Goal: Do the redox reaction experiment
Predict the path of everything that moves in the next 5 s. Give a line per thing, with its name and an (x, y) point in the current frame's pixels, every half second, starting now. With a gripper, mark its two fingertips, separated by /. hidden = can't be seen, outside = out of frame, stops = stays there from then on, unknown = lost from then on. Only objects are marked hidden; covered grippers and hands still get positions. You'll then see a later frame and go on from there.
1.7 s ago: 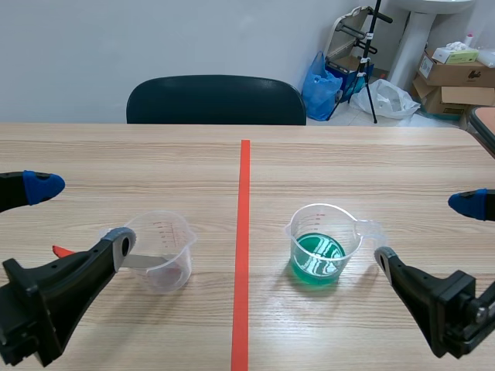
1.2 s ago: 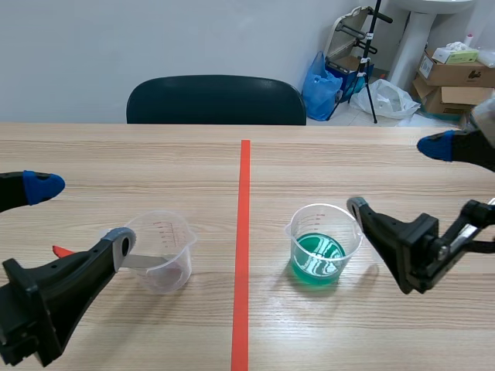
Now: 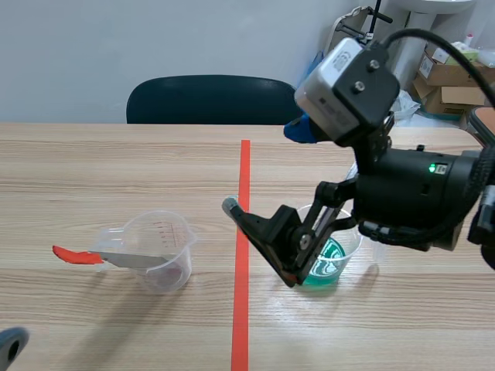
metal strip with red tab: (118, 260) (118, 260) (118, 260) (118, 260) (118, 259) (131, 255) (137, 241) (140, 222) (135, 188) (111, 166) (107, 151)
robot's right gripper: (229, 200)/(286, 134) (160, 259)/(209, 177) (104, 271)/(155, 189) (61, 280)/(116, 198) (71, 255)/(103, 209) (92, 236)/(108, 210) (105, 210)/(106, 208) (101, 178)/(103, 176) (87, 127)/(89, 125) (55, 90)/(57, 88) (44, 34)/(47, 33)

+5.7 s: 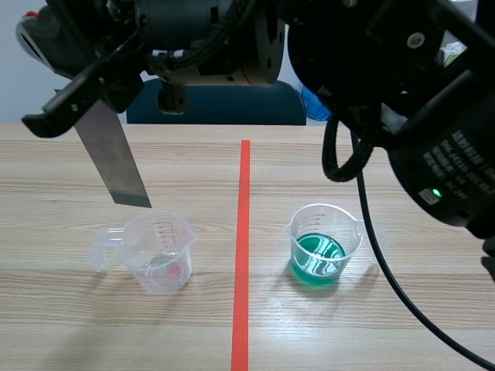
metal strip with red tab: (100, 130) (101, 129) (101, 130) (99, 131) (99, 131) (99, 131) (120, 136) (168, 126) (260, 113) (325, 134) (345, 152)
robot's right gripper: (41, 34)/(44, 33) (41, 34)/(44, 33) (41, 34)/(44, 33) (41, 34)/(44, 33) (41, 34)/(44, 33) (41, 34)/(44, 33) (42, 34)/(44, 33) (139, 28)/(141, 27) (267, 20)/(269, 19) (343, 43)/(344, 41) (352, 72)/(353, 70)

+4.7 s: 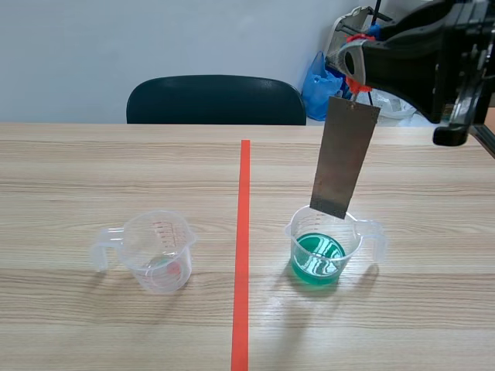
metal strip with red tab: (343, 144) (346, 157) stops
robot's right gripper: (353, 55)/(354, 54) (352, 72)/(353, 70) stops

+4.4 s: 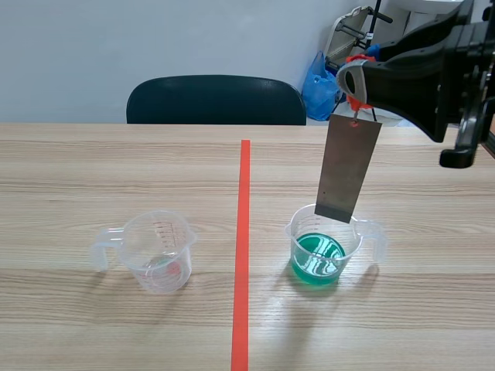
robot's left gripper: outside outside outside outside outside (149, 215)/(149, 215) (216, 206)/(216, 206) (289, 187)/(289, 187) (297, 187)/(297, 187) (197, 207)/(197, 207) outside

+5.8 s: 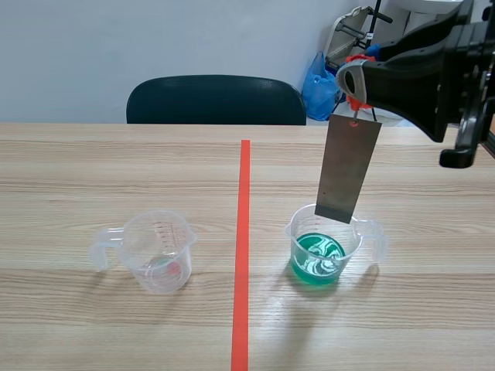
metal strip with red tab: (347, 155) (347, 155) (347, 155) (347, 155) (347, 155) (347, 155) (347, 155) (347, 155) (347, 155) (346, 163) (342, 184)
robot's right gripper: (351, 72)/(353, 71) (351, 72)/(353, 71) (351, 72)/(353, 71) (351, 72)/(353, 71) (351, 72)/(353, 71) (351, 72)/(353, 71) (351, 72)/(353, 71) (351, 72)/(353, 71) (351, 72)/(353, 71) (351, 74)/(352, 72) (342, 112)/(343, 110)

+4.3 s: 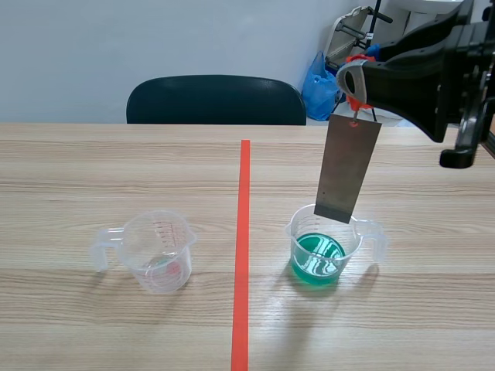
metal strip with red tab: (347, 155) (343, 176) (340, 195) (338, 206) (337, 211) stops
robot's right gripper: (351, 72)/(353, 71) (347, 93)/(348, 91) (337, 133)/(338, 132) (338, 160)/(339, 159) (332, 158)/(333, 157) stops

